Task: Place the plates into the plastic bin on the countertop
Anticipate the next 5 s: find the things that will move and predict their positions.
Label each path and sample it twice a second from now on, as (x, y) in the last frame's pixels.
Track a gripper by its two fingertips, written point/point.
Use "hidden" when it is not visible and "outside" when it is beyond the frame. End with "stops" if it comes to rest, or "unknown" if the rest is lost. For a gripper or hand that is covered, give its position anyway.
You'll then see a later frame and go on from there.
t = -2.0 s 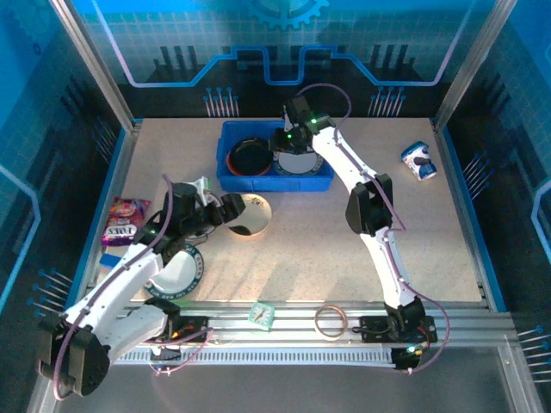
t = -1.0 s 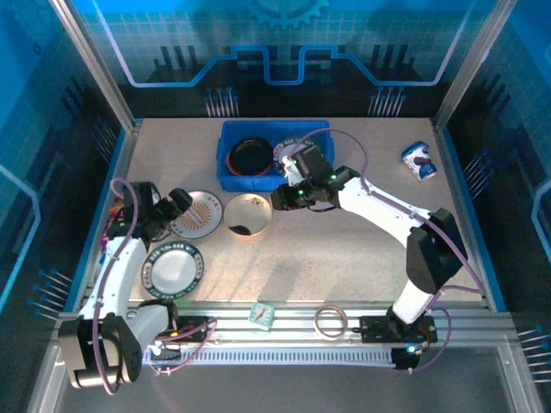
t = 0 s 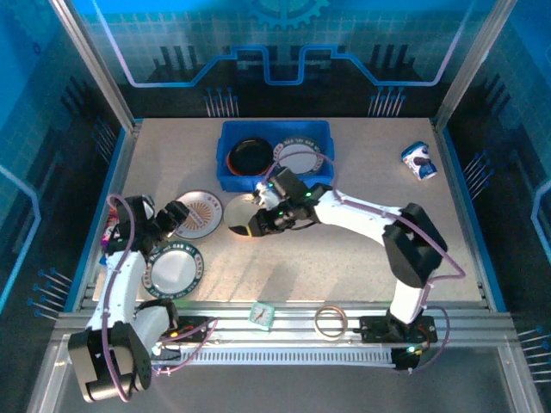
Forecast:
white plate with green lettered rim: (173, 269) (173, 269) (173, 269) (173, 269) (174, 271) (208, 247) (246, 210) (260, 197) (268, 191) (274, 161) (292, 148)
robot's left gripper: (171, 228)/(185, 211) (166, 223)/(179, 202) (163, 225)/(173, 204) (166, 229)/(176, 208) (167, 230)/(177, 209) (169, 215)/(181, 196) (213, 215)/(227, 204) (228, 203)/(235, 198) (238, 190)/(238, 189) (244, 160)/(245, 160) (266, 145)/(266, 145)
robot's right gripper: (251, 234)/(256, 233) (215, 255)/(223, 255) (205, 267)/(212, 267) (197, 265)/(204, 266) (200, 266)/(201, 266) (234, 249)/(234, 249) (280, 208)/(280, 208) (288, 204)/(288, 204) (296, 198)/(296, 198) (312, 183)/(321, 190) (331, 181)/(340, 188)

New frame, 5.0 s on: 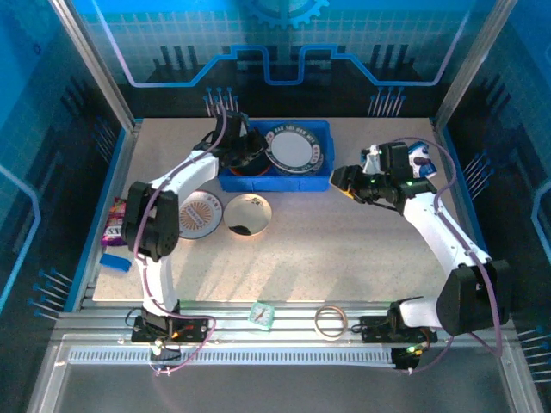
white plate with green lettered rim: (292, 148) (295, 149) (298, 150) (300, 152) stops
robot's left gripper: (266, 145)/(266, 145) (272, 147)/(272, 147) (276, 145)/(276, 145) (275, 151)/(281, 146) (272, 151)/(287, 142) (270, 148)/(286, 139) (256, 162)/(273, 153) (237, 168)/(256, 160) (228, 210)/(246, 201) (234, 227)/(251, 218) (233, 226)/(250, 217)
robot's right gripper: (330, 181)/(340, 188) (333, 182)/(342, 190) (333, 182)/(342, 189) (333, 182)/(341, 189) (333, 182)/(341, 189) (331, 181)/(339, 188) (314, 189)/(322, 193) (285, 209)/(292, 212) (275, 216)/(282, 220) (272, 226)/(280, 231) (271, 227)/(277, 232)

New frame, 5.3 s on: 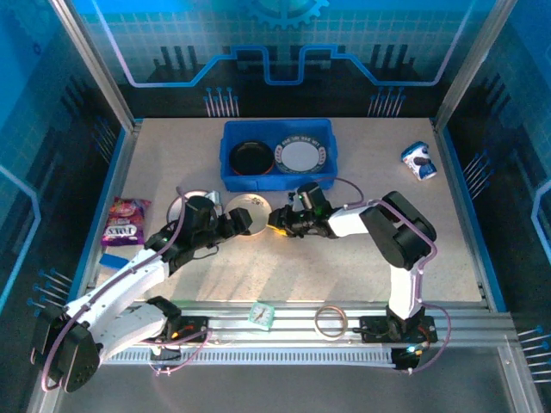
cream dish with black patch: (248, 215) (248, 215) (248, 215) (248, 215) (253, 220) (261, 229) (270, 222) (267, 214) (266, 198) (263, 172) (261, 145)
robot's left gripper: (232, 228)/(249, 218) (231, 227)/(248, 218) (228, 229)/(246, 220) (228, 230)/(246, 220) (227, 229)/(245, 220) (226, 229)/(244, 219) (240, 227)/(253, 220) (250, 215)/(251, 215) (238, 218)/(254, 206) (222, 228)/(243, 216) (218, 229)/(239, 217)
robot's right gripper: (267, 224)/(273, 228) (267, 219)/(273, 223) (266, 220)/(272, 223) (265, 219)/(270, 222) (268, 221)/(269, 221) (283, 232)/(283, 232) (291, 227)/(291, 227) (287, 216)/(291, 218) (287, 193)/(287, 193) (274, 149)/(274, 149) (277, 140)/(277, 140)

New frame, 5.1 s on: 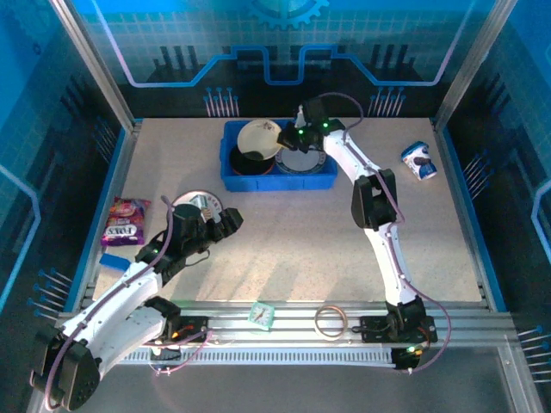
cream dish with black patch: (260, 140) (254, 150) (251, 156) stops
robot's left gripper: (218, 230)/(239, 217) (217, 230)/(238, 217) (216, 232)/(238, 219) (211, 226)/(233, 213) (209, 224)/(232, 211) (207, 224)/(230, 211) (199, 229)/(221, 213) (201, 229)/(222, 211) (194, 232)/(212, 215) (184, 244)/(195, 228) (189, 241)/(197, 228)
robot's right gripper: (277, 143)/(277, 144) (271, 152)/(271, 152) (266, 158)/(269, 159) (266, 162)/(274, 164) (271, 153)/(278, 155) (268, 161)/(275, 162) (268, 157)/(274, 159) (275, 177)/(280, 178) (274, 205)/(278, 206) (270, 205)/(274, 207) (268, 203)/(272, 204)

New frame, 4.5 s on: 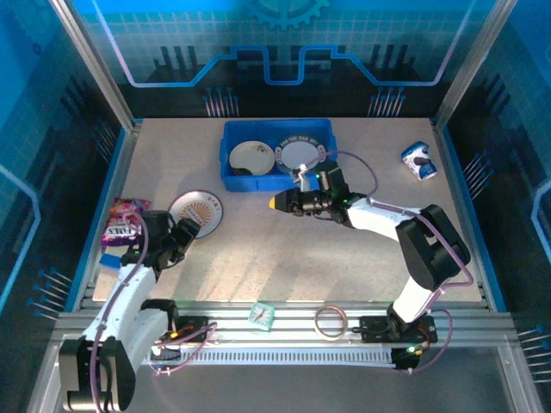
robot's left gripper: (184, 244)/(195, 228) (189, 241)/(197, 228) (191, 240)/(198, 229) (192, 240)/(198, 230) (191, 239)/(198, 227) (189, 240)/(197, 227) (190, 244)/(197, 233) (191, 243)/(197, 233) (191, 242)/(197, 232) (190, 232)/(197, 222) (192, 232)/(198, 223)

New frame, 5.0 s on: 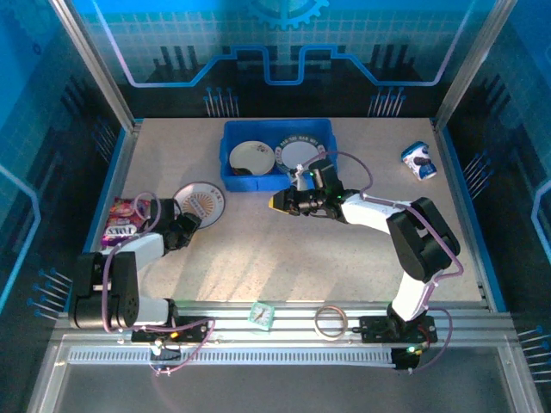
white plate with orange sunburst: (199, 206) (201, 204) (205, 191) (209, 177) (229, 175) (259, 180) (263, 170) (284, 148) (295, 151) (299, 151) (301, 150)
robot's left gripper: (192, 232)/(198, 223) (192, 230)/(194, 226) (184, 216)/(184, 216) (168, 198)/(169, 198) (224, 193)/(225, 193) (233, 188)/(236, 186) (238, 182)/(239, 181) (260, 151)/(261, 151) (276, 157)/(277, 157) (282, 152)/(283, 151) (279, 155)/(288, 148)
robot's right gripper: (270, 205)/(272, 207) (270, 206)/(272, 207) (268, 208)/(270, 209) (265, 195)/(274, 197) (272, 172)/(282, 173) (284, 170)/(284, 170) (301, 169)/(311, 172) (334, 169)/(345, 174) (341, 170)/(352, 175) (340, 175)/(350, 180) (339, 174)/(350, 179)

